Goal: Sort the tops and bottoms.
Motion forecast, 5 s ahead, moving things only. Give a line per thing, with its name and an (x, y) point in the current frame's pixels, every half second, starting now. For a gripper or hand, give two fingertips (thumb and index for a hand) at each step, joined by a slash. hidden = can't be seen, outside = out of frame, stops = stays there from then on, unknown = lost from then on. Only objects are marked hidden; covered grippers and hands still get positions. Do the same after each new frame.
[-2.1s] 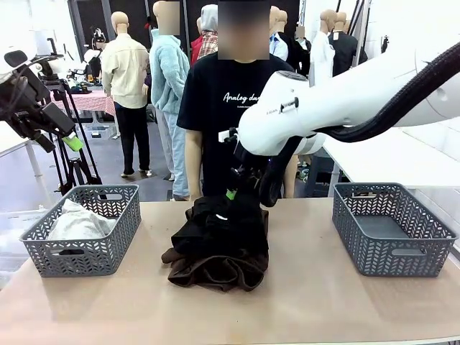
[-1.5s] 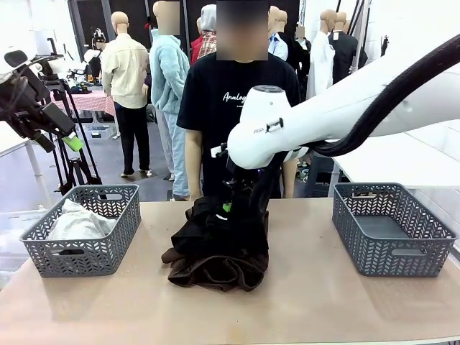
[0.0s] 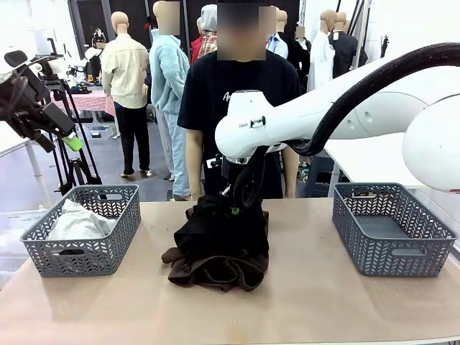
black top with white label: (221, 225) (221, 222) (223, 209) (226, 201) (229, 184) (241, 115) (241, 108) stops
hand on the right: (285, 209)/(290, 218) (285, 209)/(290, 218) (285, 209)/(290, 218) (285, 209)/(290, 218) (285, 209)/(290, 218) (285, 209)/(289, 218) (286, 209)/(290, 217) (286, 208)/(290, 217) (288, 199)/(295, 204) (338, 145)/(351, 147) (371, 146)/(387, 157)
robot's right gripper: (240, 215)/(236, 216) (238, 207)/(237, 207) (248, 158)/(247, 159) (249, 154)/(248, 154) (251, 120)/(250, 121) (251, 47)/(250, 48) (251, 37)/(250, 38) stops

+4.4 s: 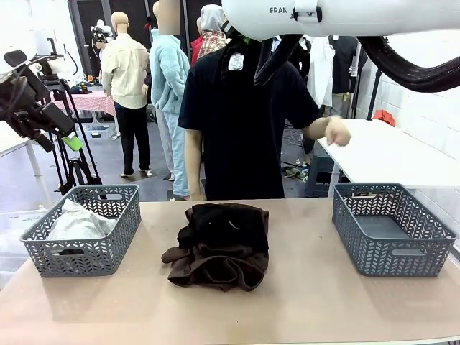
black top with white label: (241, 109) (241, 109) (241, 109) (241, 109) (293, 88) (367, 124) (414, 153) (413, 149) (388, 156) (380, 173) (383, 198)
hand on the right: (329, 144)/(342, 145) (373, 145)/(389, 155) (365, 151)/(381, 165) (359, 149)/(373, 163) (356, 147)/(370, 161) (356, 149)/(371, 162) (355, 152)/(371, 165) (351, 153)/(368, 166) (344, 152)/(359, 162) (317, 169)/(328, 176) (286, 200)/(292, 208)
robot's right gripper: (250, 39)/(249, 40) (250, 39)/(249, 40) (250, 39)/(249, 40) (250, 39)/(249, 40) (299, 10)/(298, 11) (383, 56)/(382, 56) (446, 76)/(444, 76) (435, 75)/(433, 76) (403, 87)/(402, 88) (387, 125)/(386, 125) (386, 167)/(385, 167)

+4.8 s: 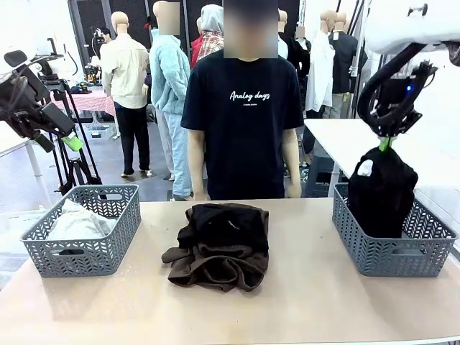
black top with white label: (382, 193) (386, 206) (387, 207) (387, 209) (384, 219) stops
hand on the left: (210, 208)/(203, 218) (212, 208)/(206, 218) (211, 208)/(205, 218) (212, 207)/(206, 217) (219, 206)/(212, 216) (225, 204)/(217, 214) (227, 203)/(220, 214) stops
hand on the right: (287, 198)/(293, 206) (286, 203)/(291, 211) (286, 205)/(291, 213) (288, 206)/(294, 215) (296, 205)/(301, 214) (300, 204)/(305, 214) (302, 205)/(308, 214) (304, 205)/(310, 215) stops
robot's right gripper: (387, 153)/(386, 153) (388, 172)/(386, 172) (392, 169)/(390, 169) (384, 178)/(383, 178) (375, 195)/(374, 195) (385, 189)/(372, 189) (396, 185)/(368, 187) (398, 184)/(367, 185) (398, 184)/(367, 185) (398, 184)/(367, 185) (394, 171)/(366, 177)

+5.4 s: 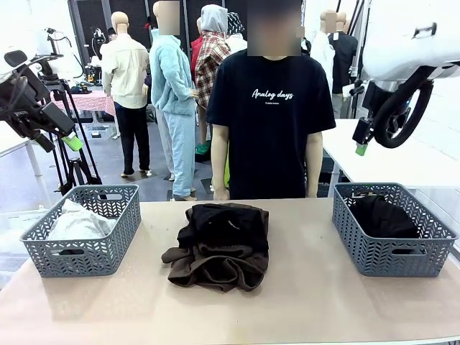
robot's left gripper: (79, 149)/(54, 150) (79, 149)/(54, 150) (79, 149)/(54, 150) (79, 149)/(54, 150) (95, 145)/(73, 143) (169, 177)/(149, 172) (182, 184)/(160, 181) (183, 183)/(161, 179) (218, 181)/(196, 173) (227, 183)/(201, 182) (227, 208)/(199, 209)
robot's right gripper: (386, 144)/(361, 154) (376, 126)/(353, 134) (375, 126)/(353, 134) (357, 125)/(337, 130) stops

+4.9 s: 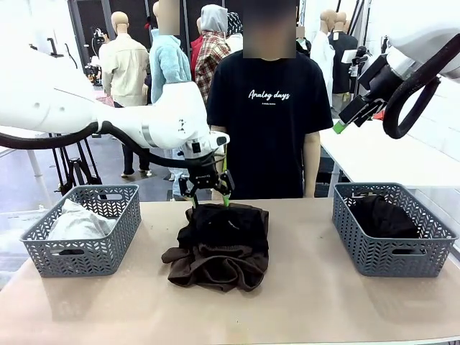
black garment with small white marks: (224, 227) (224, 227) (224, 227) (224, 228) (224, 228) (226, 210) (226, 169) (225, 137) (225, 126) stops
hand on the left: (227, 203)/(221, 214) outside outside outside outside outside outside (226, 204)/(219, 214) (221, 205)/(215, 215) (214, 207)/(207, 217) (209, 208)/(203, 218)
hand on the right: (303, 206)/(308, 216) (303, 206)/(308, 216) (304, 206)/(309, 216) (305, 206)/(310, 216) (305, 206)/(310, 216) (305, 206)/(310, 216) (304, 206)/(309, 216) (302, 206)/(307, 216) (297, 206)/(302, 216) (289, 206)/(294, 216) (293, 199)/(299, 205)
robot's left gripper: (226, 203)/(198, 204) (230, 220)/(202, 220) (231, 224)/(207, 223) (225, 226)/(214, 225) (222, 221)/(217, 221) (220, 196)/(215, 196) (227, 131)/(221, 129) (220, 80)/(214, 78) stops

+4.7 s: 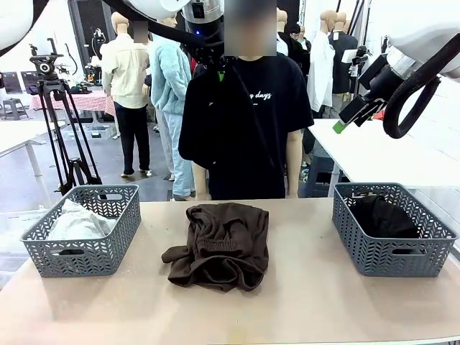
black garment with small white marks: (224, 126) (224, 126) (224, 126) (224, 126) (224, 126) (224, 126) (236, 119) (263, 124) (291, 129) (318, 134) (378, 146)
hand on the right: (286, 206)/(291, 215) (301, 192)/(308, 198) (330, 169)/(343, 178) (353, 151)/(370, 163) (354, 151)/(371, 164) (353, 149)/(370, 163) (351, 149)/(370, 162) (351, 150)/(369, 163) (351, 150)/(367, 163) (351, 150)/(366, 164) (297, 187)/(305, 194)
robot's left gripper: (221, 79)/(215, 77) (221, 79)/(215, 77) (221, 79)/(215, 77) (221, 79)/(215, 77) (221, 79)/(215, 77) (221, 79)/(215, 77) (243, 70)/(238, 68) (310, 81)/(305, 80) (311, 85)/(305, 84) (324, 86)/(319, 85) (378, 96)/(373, 95)
robot's right gripper: (357, 125)/(338, 131) (357, 125)/(338, 131) (357, 125)/(338, 131) (357, 125)/(338, 131) (357, 125)/(338, 131) (382, 114)/(361, 120) (425, 102)/(400, 106) (446, 106)/(417, 108) stops

